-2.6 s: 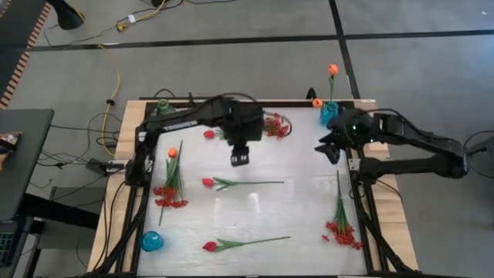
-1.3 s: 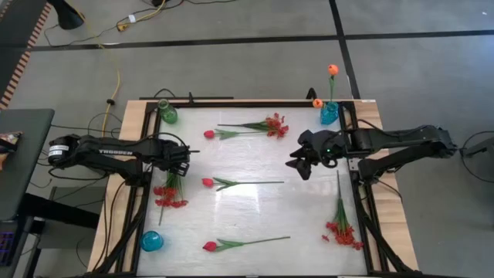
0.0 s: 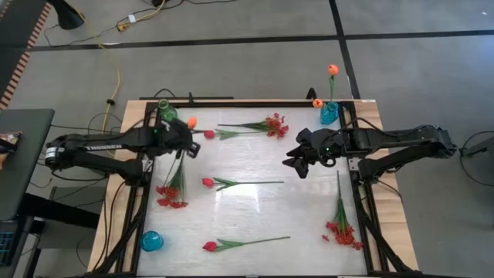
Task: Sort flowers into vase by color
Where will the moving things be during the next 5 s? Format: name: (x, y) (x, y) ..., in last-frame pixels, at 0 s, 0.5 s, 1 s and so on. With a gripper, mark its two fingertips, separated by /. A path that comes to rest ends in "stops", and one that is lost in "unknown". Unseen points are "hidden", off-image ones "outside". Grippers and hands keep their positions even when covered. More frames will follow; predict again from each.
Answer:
orange tulip: (183, 140) (197, 120) (227, 118) (246, 122) (248, 117) (252, 116) (256, 118) (257, 119) (256, 119) (272, 103) (308, 78)
robot's left gripper: (188, 134)/(188, 134) (197, 108)/(197, 108) (235, 114)/(235, 114) (253, 117)/(253, 117) (251, 109)/(251, 109) (256, 107)/(256, 107) (260, 110)/(260, 110) (260, 112)/(260, 112) (260, 113)/(261, 116) (249, 103)/(250, 113) (239, 104)/(242, 113)
robot's right gripper: (282, 163)/(287, 155) (278, 161)/(282, 154) (262, 149)/(262, 138) (250, 149)/(252, 138) (250, 144)/(252, 134) (251, 141)/(253, 131) (251, 143)/(254, 135) (252, 140)/(253, 137) (254, 138)/(254, 137) (268, 122)/(268, 121) (298, 95)/(299, 95)

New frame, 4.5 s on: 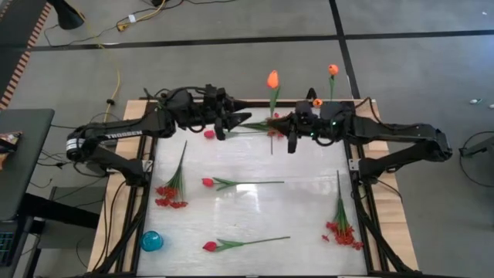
orange tulip: (272, 103) (308, 78) (335, 58) (345, 53) (348, 61) (353, 72) (356, 81) (354, 83) (351, 86) (349, 88) (347, 94)
robot's left gripper: (249, 103)/(250, 113) (239, 104)/(242, 113) (236, 99)/(240, 108) stops
robot's right gripper: (268, 122)/(268, 121) (298, 95)/(299, 95) (321, 75)/(322, 74) (333, 63)/(334, 63) (345, 74)/(346, 73) (348, 84)/(349, 84) (348, 85)/(348, 85) (345, 81)/(346, 81) (343, 87)/(344, 87) (341, 95)/(342, 95) (336, 96)/(343, 95)

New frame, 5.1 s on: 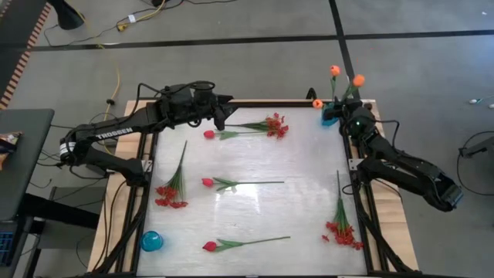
red flower bunch: (341, 221) (341, 221) (341, 221) (341, 221) (341, 221) (341, 221) (341, 221) (341, 221) (341, 221) (341, 221) (329, 223)
robot's left gripper: (232, 97)/(238, 105) (233, 98)/(239, 106) (236, 105)/(241, 115) (245, 133)/(247, 144) (247, 160)/(247, 172) (243, 164)/(244, 176) stops
robot's right gripper: (334, 97)/(342, 96) (337, 102)/(347, 99) (338, 117)/(347, 112) (323, 140)/(327, 135) (315, 170)/(317, 164) (317, 200)/(319, 193) (332, 212)/(326, 205) (346, 202)/(337, 199) (346, 202)/(338, 199) (345, 203)/(337, 200) (337, 204)/(336, 203)

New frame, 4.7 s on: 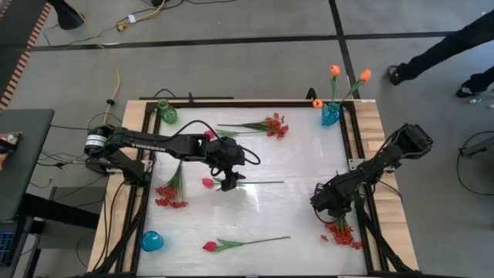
red flower bunch: (340, 221) (322, 225) (303, 208) (295, 158) (286, 126) (275, 121) (275, 121) (274, 119) (263, 99) (237, 69) (203, 47)
robot's left gripper: (244, 165)/(245, 177) (244, 165)/(245, 178) (248, 165)/(248, 177) (258, 165)/(257, 178) (272, 142)/(273, 156) (272, 144)/(272, 157) (270, 142)/(270, 148) (270, 144)/(270, 145) (266, 133)/(266, 133) (238, 92)/(238, 93) (205, 74)/(205, 74)
robot's right gripper: (342, 203)/(336, 201) (330, 205)/(329, 205) (312, 199)/(311, 198) (292, 170)/(291, 169) (273, 143)/(273, 141) (265, 140)/(265, 138) (265, 139)/(265, 137) (265, 140)/(265, 136) (269, 141)/(270, 128) (273, 142)/(273, 129) (272, 144)/(273, 131)

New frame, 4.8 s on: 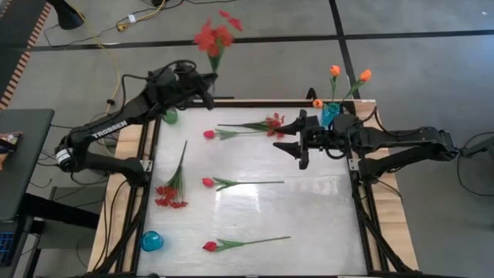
red flower bunch: (215, 46) (181, 48) (166, 50) (165, 53) (167, 55) (168, 58) (171, 63) (173, 69) (180, 75) (202, 82) (206, 87)
robot's left gripper: (215, 75)/(216, 75) (184, 74)/(184, 74) (169, 77)/(170, 77) (170, 81)/(171, 81) (169, 82)/(169, 82) (169, 83)/(170, 83) (169, 85)/(169, 85) (184, 97)/(184, 97) (188, 104)/(188, 104) (207, 112)/(207, 112) (209, 114)/(209, 115)
robot's right gripper: (272, 144)/(273, 130) (272, 145)/(273, 132) (272, 144)/(273, 132) (272, 145)/(273, 132) (272, 145)/(273, 133) (272, 148)/(273, 136) (266, 153)/(267, 141) (232, 130)/(234, 118) (200, 104)/(201, 94) (204, 102)/(201, 94) (203, 102)/(202, 98)

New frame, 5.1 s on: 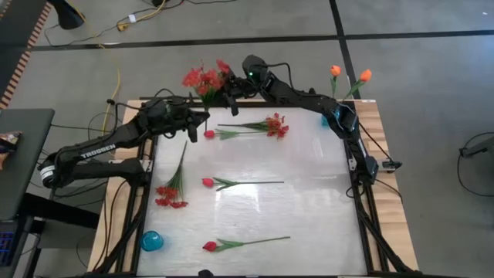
red flower bunch: (206, 87) (205, 91) (202, 93) (202, 91) (203, 92) (200, 87) (172, 69) (158, 72) (156, 72) (157, 74) (154, 76)
robot's left gripper: (209, 114)/(209, 114) (202, 108)/(205, 114) (208, 109)/(211, 115) (206, 108)/(208, 112) (206, 109)/(206, 109) (204, 105)/(204, 105) (178, 85)/(178, 85) (162, 84)/(162, 84) (161, 81)/(161, 81) (160, 84)/(160, 84) (159, 88)/(159, 88)
robot's right gripper: (203, 102)/(202, 99) (204, 105)/(204, 104) (201, 107)/(201, 106) (202, 106)/(201, 105) (202, 107)/(201, 105) (210, 104)/(206, 98) (219, 96)/(216, 94) (221, 101)/(217, 99) (223, 104)/(219, 103) (226, 108)/(221, 106) (226, 108)/(221, 107)

